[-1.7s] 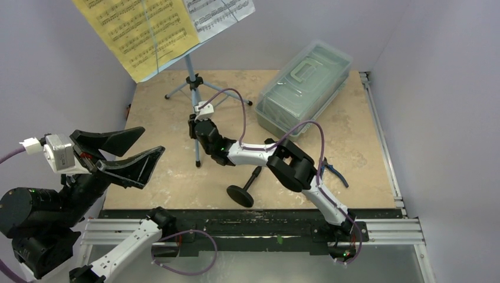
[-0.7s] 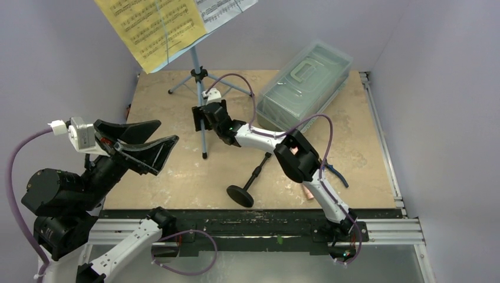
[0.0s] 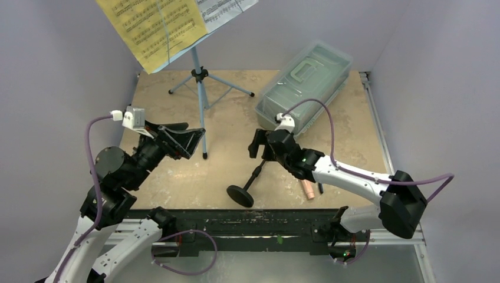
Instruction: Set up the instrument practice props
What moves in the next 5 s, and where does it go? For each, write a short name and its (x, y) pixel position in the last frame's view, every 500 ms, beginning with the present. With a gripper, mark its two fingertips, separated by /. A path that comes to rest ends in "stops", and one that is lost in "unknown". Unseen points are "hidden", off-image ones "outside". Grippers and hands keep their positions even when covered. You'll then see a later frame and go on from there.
black round-base microphone stand: (253, 176) (253, 176) (254, 177) (248, 176) (243, 176) (238, 174) (238, 164) (232, 159) (230, 167) (235, 168) (240, 169)
robot's left gripper: (188, 123)/(204, 127) (204, 129)/(215, 132) (198, 135)/(211, 140) (184, 135)/(201, 143) (186, 133)/(203, 139) (193, 130)/(210, 134) (198, 129)/(212, 130) (204, 124)/(217, 125) (180, 121)/(198, 126) (205, 140)/(223, 145) (207, 140)/(224, 147)
robot's right gripper: (249, 147)/(271, 148) (256, 160)/(274, 167) (259, 160)/(263, 161) (240, 155)/(241, 154) (221, 153)/(232, 150) (232, 177)/(244, 171) (236, 167)/(239, 165) (229, 160)/(232, 156) (226, 171)/(227, 166) (233, 174)/(234, 168) (237, 174)/(246, 153)

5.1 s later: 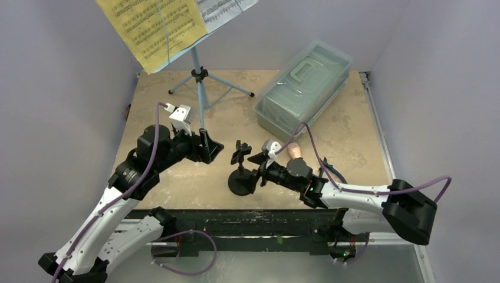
black round-base microphone stand: (241, 170) (241, 170) (250, 173) (264, 178) (278, 182) (275, 188) (273, 190) (273, 191) (267, 187) (247, 172) (232, 164)
robot's left gripper: (205, 139)/(222, 145) (192, 131)/(211, 137) (187, 130)/(207, 135) (213, 132)/(229, 139) (226, 139)/(238, 147) (231, 140)/(243, 148) (242, 159)/(245, 174) (256, 175)/(257, 193) (278, 183)/(281, 198) (268, 159)/(269, 161) (233, 150)/(235, 151)
robot's right gripper: (235, 176)/(248, 158) (229, 173)/(253, 169) (257, 165)/(268, 166) (271, 168)/(278, 168) (259, 174)/(284, 173) (253, 191)/(279, 186) (252, 203)/(271, 195) (250, 209)/(266, 187) (290, 172)/(304, 152) (287, 165)/(309, 150) (264, 136)/(291, 129)

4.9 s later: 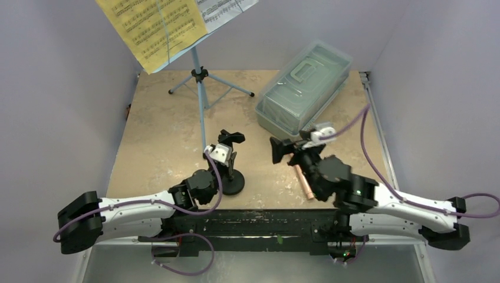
black round-base microphone stand: (231, 164) (234, 166) (235, 168) (235, 168) (235, 168) (235, 168) (235, 168) (233, 166) (234, 168) (236, 173) (247, 179)
pink toy microphone: (301, 170) (301, 170) (301, 170) (295, 170) (277, 173) (277, 170) (278, 166) (271, 144) (252, 137) (241, 138) (242, 135)
robot's left gripper: (233, 150)/(235, 151) (227, 150)/(237, 152) (222, 153)/(240, 161) (209, 150)/(226, 162) (215, 142)/(232, 169) (226, 135)/(239, 162) (235, 133)/(243, 160) (235, 144)/(238, 153) (235, 141)/(239, 151) (237, 147)/(241, 157) (241, 148)/(245, 157)
robot's right gripper: (271, 137)/(298, 130) (282, 144)/(305, 144) (286, 160)/(307, 158) (287, 156)/(299, 155) (268, 159)/(273, 157) (268, 156)/(274, 153) (268, 156)/(273, 153) (267, 136)/(272, 130) (240, 135)/(243, 126) (238, 142)/(241, 133) (233, 138)/(236, 130)

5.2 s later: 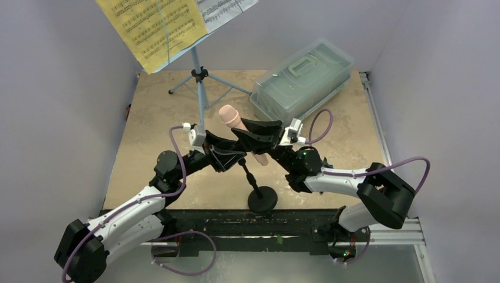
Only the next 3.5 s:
black round-base microphone stand: (253, 181) (250, 176) (237, 163) (230, 153) stops
pink toy microphone: (242, 133) (239, 128) (238, 118) (238, 111) (236, 115) stops
robot's left gripper: (242, 143)/(246, 151) (242, 139)/(245, 146) (235, 127)/(240, 134) (233, 117)/(240, 124) (223, 112)/(242, 128) (201, 103)/(224, 121) (147, 90)/(179, 107) (116, 86)/(154, 100)
robot's right gripper: (232, 129)/(236, 122) (229, 133)/(238, 118) (272, 126)/(291, 110) (285, 132)/(307, 119) (291, 129)/(316, 117) (325, 103)/(354, 103) (349, 94)/(380, 97) (368, 89)/(398, 96)

